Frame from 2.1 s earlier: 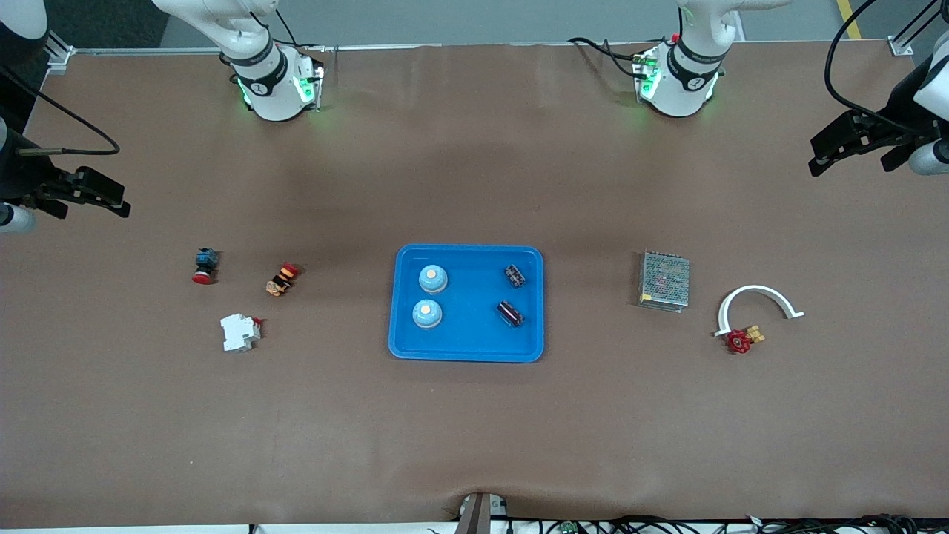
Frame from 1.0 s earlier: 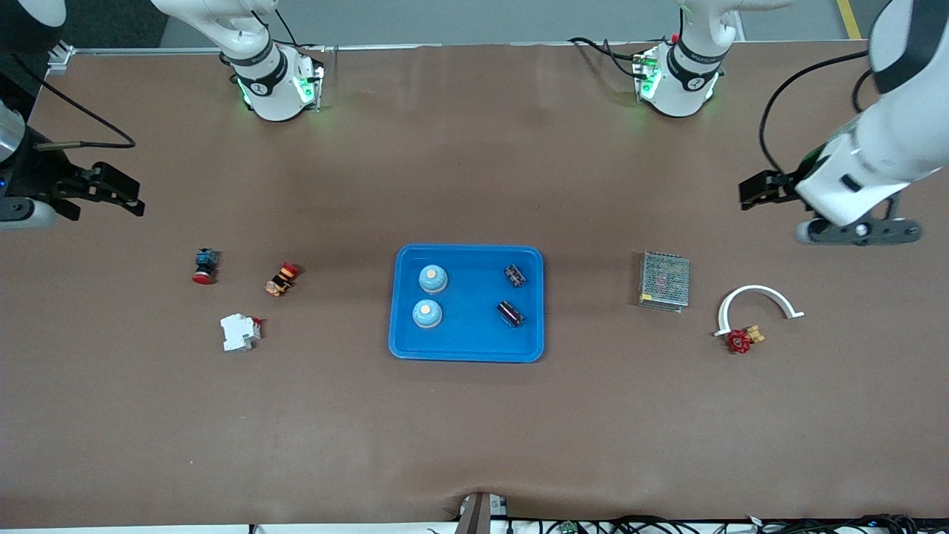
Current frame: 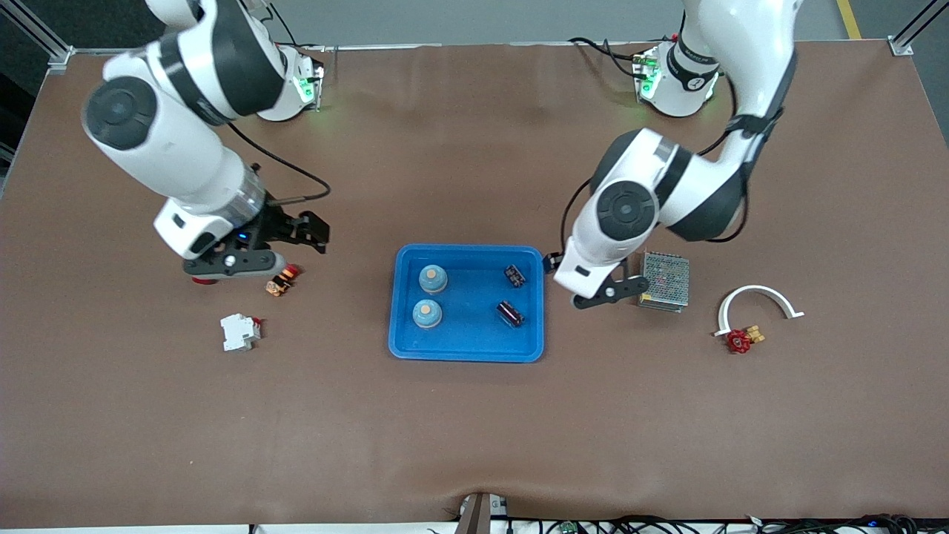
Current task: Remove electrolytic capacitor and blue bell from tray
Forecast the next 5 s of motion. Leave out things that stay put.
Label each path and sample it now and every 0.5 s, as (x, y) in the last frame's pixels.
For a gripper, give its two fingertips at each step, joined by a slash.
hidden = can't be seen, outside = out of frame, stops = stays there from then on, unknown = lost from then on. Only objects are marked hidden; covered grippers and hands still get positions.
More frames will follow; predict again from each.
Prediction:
robot's left gripper: (558, 268)/(599, 256) (510, 285)/(539, 269) (497, 279)/(520, 265) (504, 278)/(520, 268) (509, 278)/(520, 271) (534, 287)/(547, 279) (577, 292)/(590, 282) (611, 297)/(624, 288) (666, 297)/(680, 289) (714, 298)/(728, 290) (744, 304)/(758, 296)
robot's right gripper: (271, 252)/(322, 248) (342, 272)/(388, 270) (380, 288)/(422, 284) (391, 286)/(431, 282) (401, 285)/(440, 281) (408, 286)/(446, 282) (412, 284)/(449, 280) (414, 280)/(451, 276) (416, 280)/(453, 275) stops

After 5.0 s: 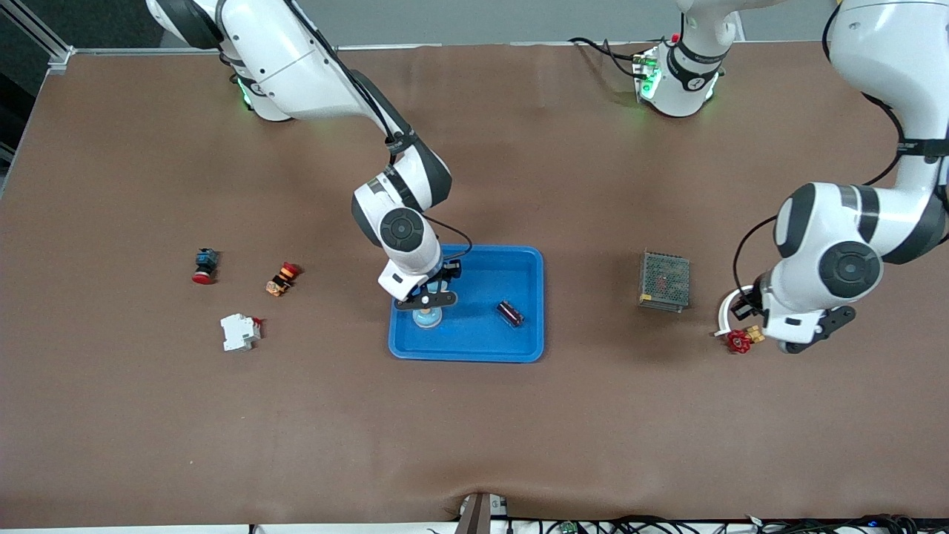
blue bell: (433, 277) (413, 282) (319, 310) (239, 328) (194, 345) (181, 357) (189, 354) (199, 349) stops
robot's left gripper: (742, 304)/(755, 296) (777, 309)/(788, 300) (764, 311)/(775, 302) (759, 313)/(776, 299) (761, 325)/(791, 300) (732, 337)/(767, 315) (653, 337)/(690, 316) (574, 332)/(610, 311) (508, 324)/(540, 301) (501, 318)/(525, 298) (503, 317)/(523, 299)
robot's right gripper: (422, 281)/(447, 278) (395, 278)/(423, 273) (305, 310)/(333, 297) (223, 334)/(248, 314) (174, 360)/(196, 334) (169, 372)/(186, 346) (178, 368)/(193, 343) (190, 362)/(204, 338) (190, 362)/(204, 338) (181, 366)/(203, 331) (168, 370)/(196, 335)

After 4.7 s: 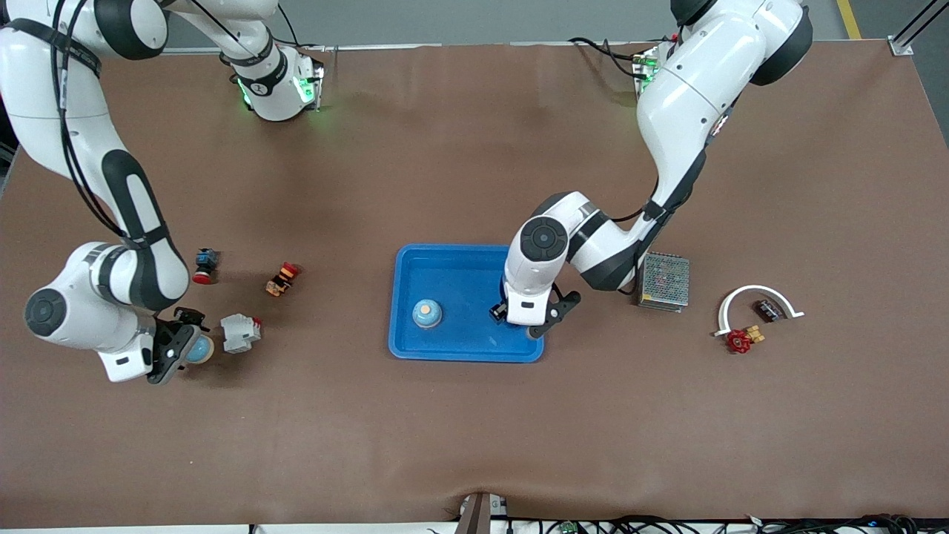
robot's left gripper: (502, 317)/(524, 299) (503, 318)/(523, 300) (503, 318)/(519, 303) (503, 317)/(517, 305) (504, 318)/(513, 310) (514, 322)/(524, 314) (555, 326)/(566, 318) (603, 324)/(615, 317) (638, 323)/(651, 317) (664, 321)/(677, 315) (718, 320)/(732, 316)
robot's right gripper: (181, 366)/(204, 331) (172, 368)/(204, 334) (231, 356)/(271, 335) (290, 338)/(332, 329) (344, 331)/(386, 332) (384, 325)/(424, 328) (398, 317)/(436, 319) (405, 314)/(443, 316) (411, 314)/(448, 315) stops

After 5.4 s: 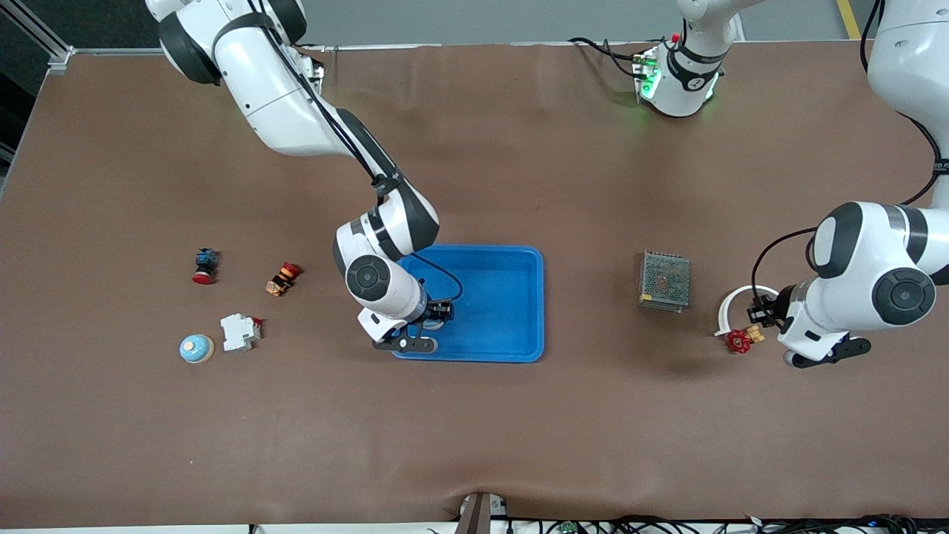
blue bell: (427, 313) (422, 310) (365, 305) (288, 309) (219, 316) (204, 306) (214, 294) (221, 293) (230, 291) (236, 289) (237, 289)
robot's left gripper: (755, 310)/(769, 307) (746, 281)/(759, 278) (738, 262)/(750, 259) (726, 265)/(737, 261) (722, 274)/(745, 267) (755, 314)/(798, 303) (796, 324)/(848, 314) (812, 296)/(868, 286) (824, 266)/(881, 254) (807, 221)/(870, 209) (814, 198)/(876, 188)
robot's right gripper: (418, 316)/(445, 317) (407, 308)/(436, 307) (351, 305)/(382, 299) (272, 314)/(302, 299) (201, 326)/(227, 304) (188, 319)/(212, 297) (205, 305)/(227, 284) (210, 306)/(232, 285) (219, 303)/(240, 283) stops

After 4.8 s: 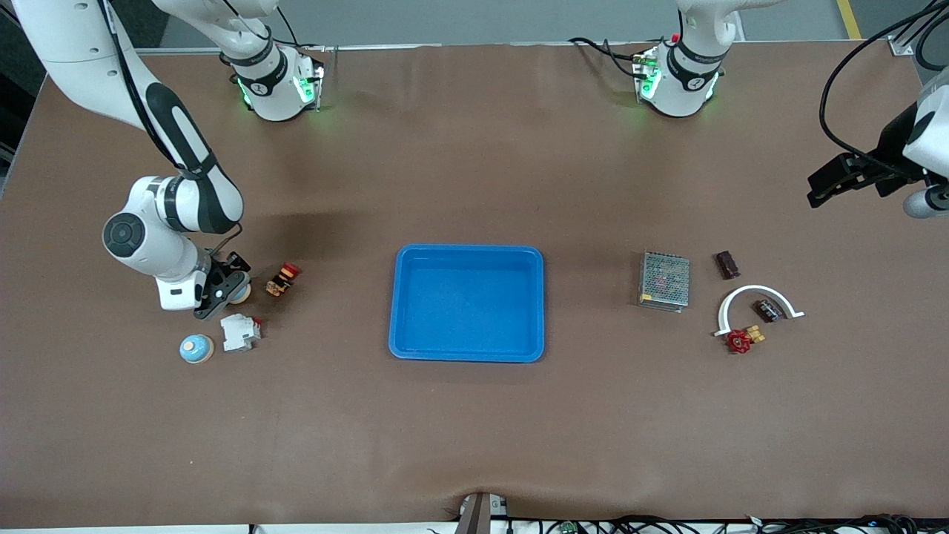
robot's right gripper: (226, 301)/(246, 282) (220, 305)/(247, 278) (212, 311)/(242, 283) (201, 308)/(235, 284) (184, 298)/(229, 280) (104, 283)/(159, 267) (12, 254)/(76, 248) (43, 254)/(107, 247) (58, 256)/(118, 256) (70, 242)/(129, 242) (66, 246)/(125, 246)

